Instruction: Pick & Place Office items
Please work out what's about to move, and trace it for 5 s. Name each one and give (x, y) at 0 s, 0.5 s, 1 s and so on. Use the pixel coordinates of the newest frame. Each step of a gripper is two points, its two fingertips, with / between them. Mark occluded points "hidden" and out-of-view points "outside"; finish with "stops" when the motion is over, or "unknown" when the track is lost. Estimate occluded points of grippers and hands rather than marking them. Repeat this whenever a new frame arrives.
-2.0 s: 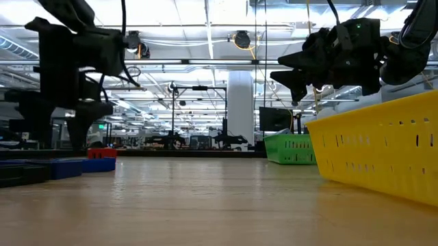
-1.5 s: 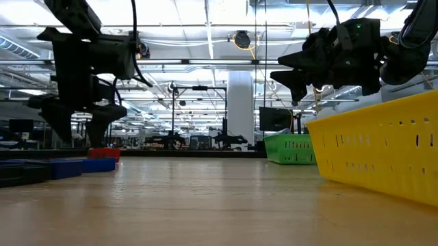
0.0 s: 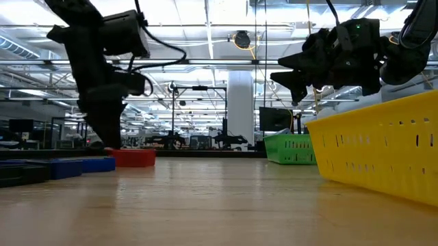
red box: (131, 158) (132, 158) (134, 158) (141, 152) (156, 139) (171, 125) (194, 96) (198, 85) (197, 82) (205, 78) (208, 77)
robot's left gripper: (113, 146)/(120, 147) (139, 141)/(126, 143) (141, 165)/(128, 170) (147, 165)/(134, 173) (155, 161)/(147, 168) (183, 117)/(178, 131) (210, 78)/(208, 93) (207, 76)/(206, 90) (207, 71)/(206, 86) (215, 64)/(216, 78) (213, 70)/(215, 82)
robot's right gripper: (279, 61)/(272, 73) (279, 61)/(272, 73) (276, 69)/(272, 80) (273, 67)/(269, 77) (271, 69)/(269, 79) (263, 59)/(264, 69) (230, 82)/(234, 94) (209, 74)/(215, 91) (210, 73)/(216, 91) (211, 71)/(213, 87) (212, 76)/(213, 85)

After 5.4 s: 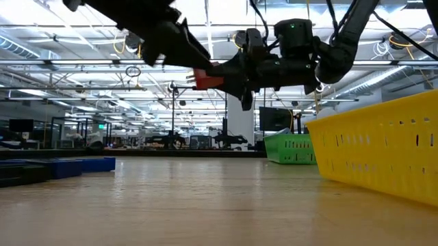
red box: (209, 76) (210, 68) (245, 66) (285, 92) (298, 113) (300, 127) (302, 134) stops
robot's left gripper: (209, 58)/(212, 67) (175, 63)/(167, 57) (134, 53)/(127, 44) (127, 61)/(119, 52) (127, 62)/(119, 52) (127, 62)/(119, 52) (127, 61)/(119, 52) (127, 61)/(119, 52) (128, 53)/(121, 42) (125, 53)/(112, 32) (94, 125)/(75, 115)
robot's right gripper: (214, 74)/(215, 82) (216, 66)/(216, 74) (255, 71)/(258, 73) (292, 90)/(295, 87) (305, 113)/(308, 109) (300, 121)/(306, 117) (283, 106)/(291, 104) (265, 61)/(265, 71) (263, 59)/(263, 72) (262, 56)/(262, 68) (262, 56)/(261, 67)

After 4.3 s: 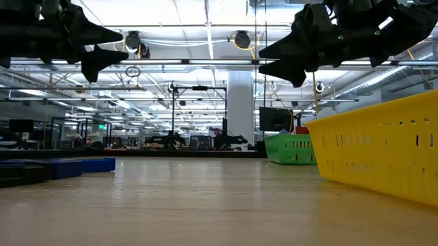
blue box: (90, 165) (90, 165) (90, 165) (113, 161) (114, 160) (115, 160) (116, 160) (117, 160) (145, 127) (180, 85) (194, 67)
robot's left gripper: (129, 55)/(123, 38) (109, 103)/(98, 89) (95, 151)/(78, 151) (117, 146)/(111, 155) (111, 142)/(112, 147) (111, 151)/(115, 152) (109, 154)/(111, 156) (105, 165)/(105, 170) (141, 135)/(140, 136) (187, 79)/(183, 66) (186, 79)/(183, 65)
robot's right gripper: (262, 55)/(261, 67) (262, 56)/(261, 67) (262, 56)/(261, 67) (262, 57)/(261, 68) (262, 59)/(262, 70) (263, 64)/(263, 73) (262, 62)/(262, 71) (262, 61)/(262, 71) (259, 61)/(259, 70) (236, 73)/(234, 70) (208, 71)/(207, 64)

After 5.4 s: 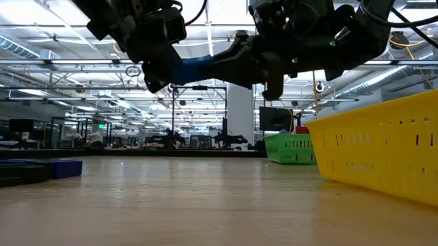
blue box: (193, 69) (212, 54) (335, 3) (357, 51) (379, 99) (397, 141) (395, 154) (394, 167) (393, 175) stops
dark blue box: (44, 169) (44, 169) (44, 169) (44, 169) (44, 169) (44, 169) (44, 169) (44, 169) (47, 169) (61, 168) (77, 167)
robot's left gripper: (185, 81)/(181, 67) (191, 80)/(187, 69) (198, 69)/(188, 55) (161, 50)/(146, 30) (154, 38)/(138, 12) (154, 40)/(137, 10) (102, 70)/(75, 40) (34, 138)/(15, 134) (56, 158)/(26, 155) (68, 159)/(43, 160) (84, 155)/(62, 157)
robot's right gripper: (208, 71)/(207, 68) (224, 48)/(222, 48) outside (423, 24)/(407, 34) outside/(405, 84) (391, 57)/(357, 74) (340, 1)/(315, 23) (296, 28)/(283, 42) stops

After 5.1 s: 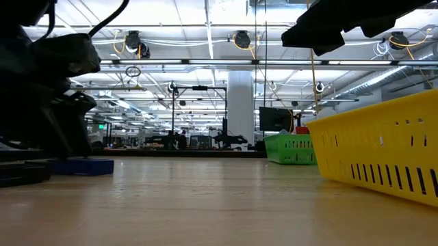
dark blue box: (80, 167) (90, 166) (99, 163) (156, 37) (170, 4) (169, 7) (169, 9) (171, 2) (287, 2) (368, 13) (390, 49)
robot's left gripper: (90, 154)/(69, 156) (105, 174)/(83, 181) (116, 173)/(105, 179) (192, 3)/outside outside (193, 0)/outside (193, 4)/outside outside outside outside (119, 9)/outside
robot's right gripper: (296, 28)/(283, 42) (282, 30)/(273, 43) (260, 50)/(257, 59) (241, 40)/(242, 50) (201, 24)/(205, 45) (164, 18)/(177, 39) (168, 22)/(175, 32) (170, 20)/(175, 30) outside/(239, 8) outside (417, 31)/(386, 57)

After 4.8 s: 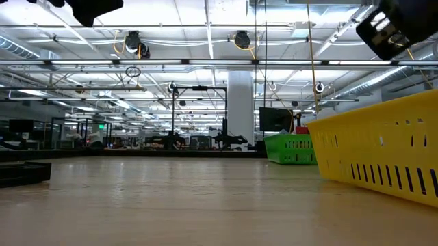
dark blue box: (387, 30) (394, 78) (400, 126) (403, 144) (405, 152) stops
black box: (18, 174) (18, 174) (18, 174) (18, 174) (18, 174) (18, 174) (26, 168) (42, 160) (60, 157) (64, 157) (67, 157)
robot's left gripper: (124, 2)/outside (115, 20)/outside (118, 31)/(111, 9) (122, 43)/(117, 22) (116, 69)/(102, 39) (51, 92)/(5, 44) outside (53, 148)/(44, 161) (54, 150)/(43, 162) (44, 165)/(35, 179) (101, 167)/(100, 169)
robot's right gripper: outside/(386, 12) (430, 105)/(399, 119) (432, 104)/(382, 129) outside/(320, 50) outside/(262, 31) (266, 8)/(255, 33) (275, 10)/(261, 35) outside/(259, 22) outside/(259, 24) outside/(259, 24) (276, 19)/(262, 44)

